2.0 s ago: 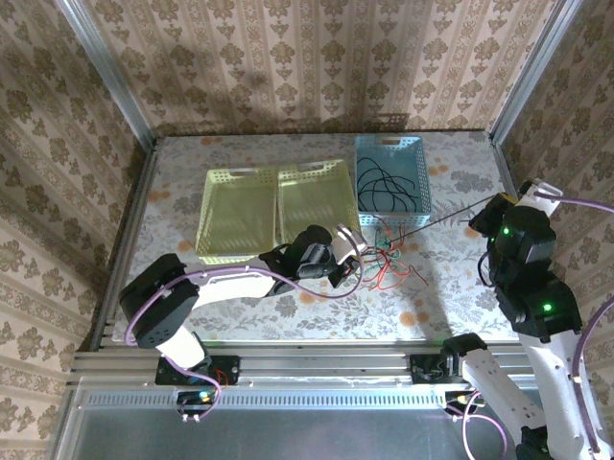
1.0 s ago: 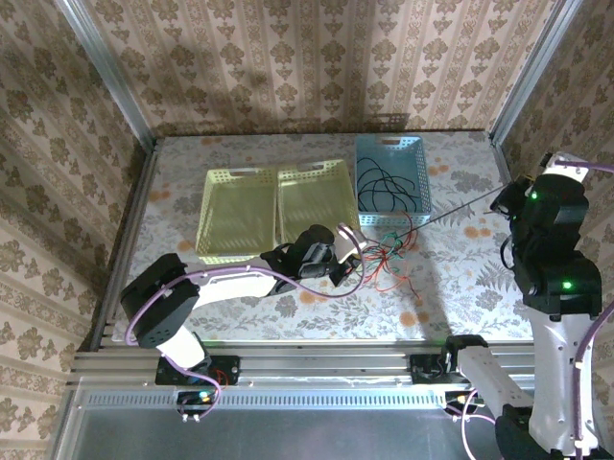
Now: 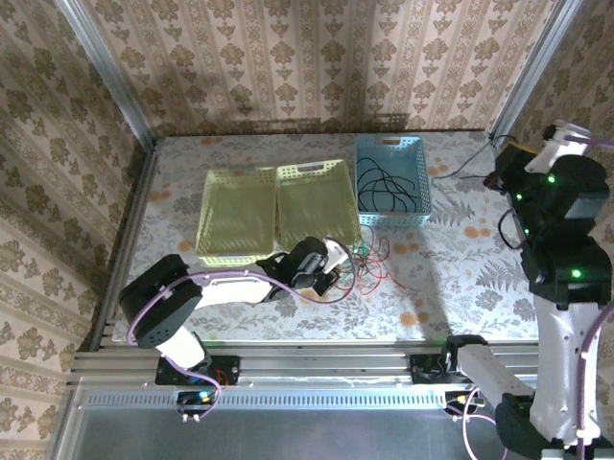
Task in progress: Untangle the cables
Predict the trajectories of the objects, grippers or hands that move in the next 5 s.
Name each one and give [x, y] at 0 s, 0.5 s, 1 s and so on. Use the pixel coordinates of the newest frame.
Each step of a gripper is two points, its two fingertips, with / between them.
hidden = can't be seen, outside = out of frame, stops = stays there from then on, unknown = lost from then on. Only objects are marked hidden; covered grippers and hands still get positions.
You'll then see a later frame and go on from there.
black cable: [480, 158] [401, 172] [394, 185] [392, 196] stops
red cable: [375, 268] [373, 266] [373, 265] [372, 265] [372, 265] [372, 266] [372, 268] [389, 260] [412, 249] [427, 244] [463, 216]
red cable: [366, 255] [365, 253] [365, 253] [365, 253] [365, 253] [364, 253] [362, 255] [361, 254] [361, 253] [359, 254] [350, 257]
red cable: [361, 275] [361, 271] [361, 271] [361, 271] [361, 271] [361, 271] [360, 272] [360, 272] [361, 272] [357, 274] [344, 278]
green cable: [360, 256] [359, 252] [359, 252] [359, 252] [359, 252] [358, 252] [357, 253] [356, 254] [355, 255] [351, 257] [338, 262]
green cable: [353, 265] [353, 263] [353, 263] [353, 263] [353, 263] [353, 263] [351, 263] [350, 263] [350, 264] [347, 266] [333, 268]
robot's left gripper: [337, 268]/[337, 268] [336, 263]/[337, 263] [336, 263]/[337, 263] [337, 262]/[337, 263] [337, 263]/[338, 263] [338, 263]/[338, 264] [338, 264]/[338, 264] [347, 259]/[347, 259] [339, 266]/[339, 267] [331, 270]/[332, 270] [310, 277]/[310, 278]
robot's right gripper: [510, 145]/[510, 145] [416, 136]/[416, 136] [400, 153]/[400, 153] [394, 184]/[411, 186] [408, 177]/[429, 181] [365, 259]/[381, 257] [365, 264]/[370, 264] [406, 247]/[407, 247] [449, 245]/[450, 246] [488, 242]/[489, 242] [515, 221]/[515, 222]

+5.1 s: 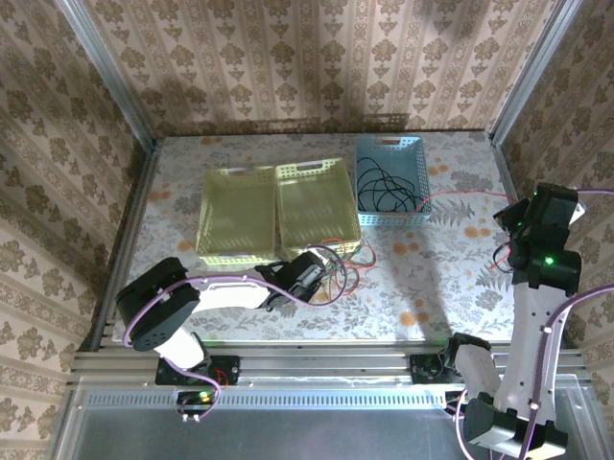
red cable: [476, 206] [472, 199] [334, 177] [319, 179] [319, 186] [319, 193] [317, 206] [316, 215] stops
robot's right gripper: [520, 214]/[521, 215] [491, 185]/[491, 185] [380, 157]/[380, 157] [340, 154]/[340, 154] [333, 160]/[333, 160] [336, 156]/[337, 156] [332, 183]/[332, 183] [332, 193]/[346, 194] [330, 227]/[343, 225] [323, 244]/[336, 239] [324, 249]/[336, 242]

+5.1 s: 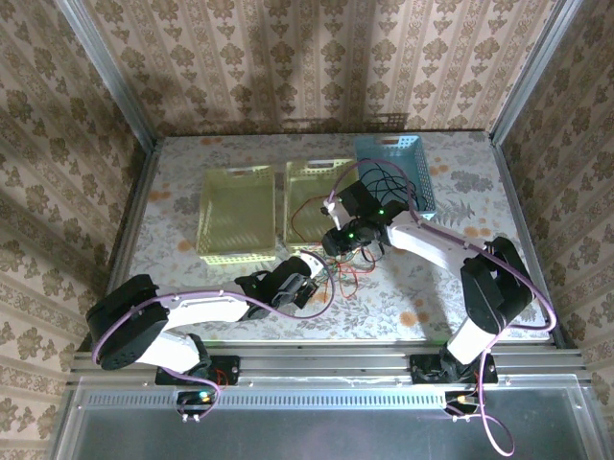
red cable: [345, 257] [344, 250] [344, 251] [344, 254] [344, 254] [347, 257] [356, 262] [386, 263] [437, 251] [489, 238] [443, 215]
red cable: [341, 279] [340, 277] [342, 277] [344, 278] [344, 279] [344, 280] [346, 282] [350, 284] [351, 287] [351, 290] [347, 283]
robot's right gripper: [326, 247]/[334, 244] [333, 234]/[334, 234] [372, 206]/[372, 206] [377, 226]/[386, 224] [343, 251]/[354, 250] [342, 250]/[350, 250] [360, 252]/[360, 252] [453, 240]/[454, 241] [527, 234]/[528, 235] [556, 211]/[557, 212] [510, 148]/[510, 148]

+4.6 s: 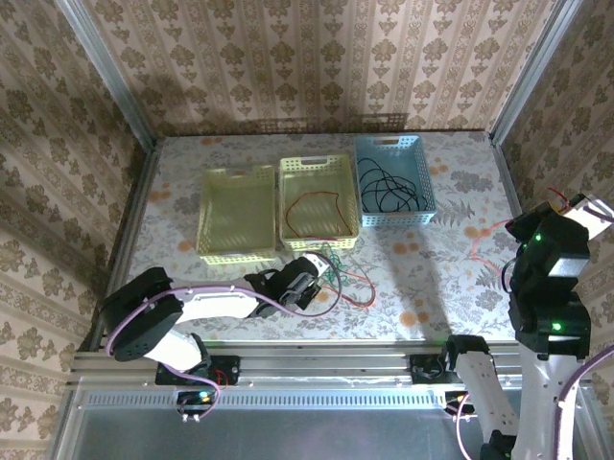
red cable: [315, 211] [315, 211] [315, 211] [315, 211] [315, 211] [315, 211] [314, 212] [313, 213] [314, 209] [317, 201] [318, 181]
red cable: [499, 236] [429, 209] [360, 183] [324, 179] [320, 194] [320, 206] [320, 216] [321, 217] [324, 213] [327, 202] [329, 189]
red cable: [351, 290] [346, 282] [340, 273] [330, 271] stops
green cable: [332, 264] [326, 260] [319, 255] [311, 255] stops
green cable: [331, 270] [326, 266] [321, 261] [315, 262] stops
robot's left gripper: [310, 278]/[311, 279] [313, 270]/[314, 271] [307, 271]/[307, 271] [293, 271]/[293, 271] stops
robot's right gripper: [551, 205]/[551, 206] [474, 139]/[474, 139] [378, 121]/[379, 121] [338, 126]/[339, 126] [326, 179]/[327, 179] [324, 200]/[340, 198] [324, 207]/[339, 204] [336, 212]/[336, 212] [331, 190]/[331, 190] [335, 176]/[336, 176] [332, 134]/[333, 134]

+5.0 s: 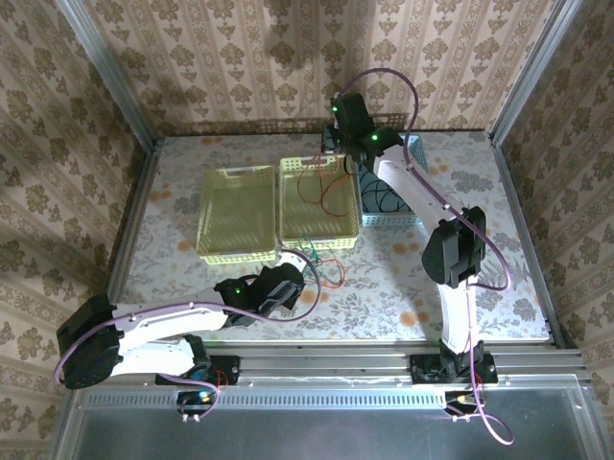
red cable: [318, 181] [309, 200] stops
red cable: [329, 189] [323, 204] stops
red cable: [330, 273] [330, 273] [330, 273] [330, 273] [345, 267] [360, 261] [413, 244] [410, 222] [349, 207] [314, 198] [316, 196]
green cable: [309, 253] [309, 253] [309, 253] [309, 253] [311, 254] [312, 256] [315, 257] [317, 259] [319, 260] [320, 264] [318, 271]
green cable: [312, 263] [312, 263] [312, 263] [312, 263] [314, 263] [317, 263] [320, 264] [321, 265] [322, 266] [322, 272] [317, 279]
robot's left gripper: [293, 273]/[293, 274] [293, 274]/[293, 274] [293, 274]/[293, 275] [294, 273]/[295, 274] [295, 273]/[296, 273] [295, 273]/[296, 273] [294, 275]/[295, 275] [298, 279]/[299, 279] [300, 279]/[301, 279] [301, 280]/[302, 280] [290, 256]/[319, 277]
robot's right gripper: [332, 135]/[333, 135] [331, 205]/[332, 205] [337, 197]/[351, 196] [339, 270]/[352, 266] [342, 270]/[349, 268] [384, 254]/[385, 254] [466, 266]/[467, 266] [440, 206]/[441, 206] [360, 174]/[361, 174] [336, 189]/[350, 191] [343, 233]/[357, 232]

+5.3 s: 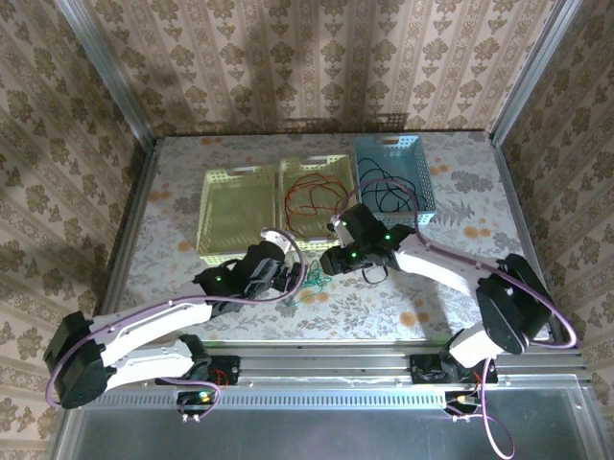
green cable: [315, 274] [321, 274] [327, 274] [340, 266] [355, 257] [360, 257] [362, 256] [364, 261] [374, 261] [407, 255] [410, 244]
green cable: [310, 282] [317, 283] [324, 284] [335, 280] [348, 273] [358, 280] [359, 281] [359, 279] [355, 275] [342, 278] [331, 284]
robot's left gripper: [271, 251]/[300, 264] [288, 268]/[313, 284] [292, 271]/[312, 286] [309, 274]/[315, 279] [313, 267]/[326, 279] [325, 251]/[342, 269] [337, 263]/[350, 282] [349, 262]/[361, 282] [352, 263]/[353, 264] [329, 271]/[330, 272] [324, 270]/[327, 274]
robot's right gripper: [325, 265]/[337, 261] [323, 259]/[336, 257] [333, 263]/[334, 263] [348, 244]/[348, 244] [369, 240]/[370, 240] [371, 243]/[371, 243] [373, 238]/[373, 238] [370, 233]/[370, 233] [380, 234]/[380, 235] [435, 243]/[436, 244] [447, 236]/[447, 236]

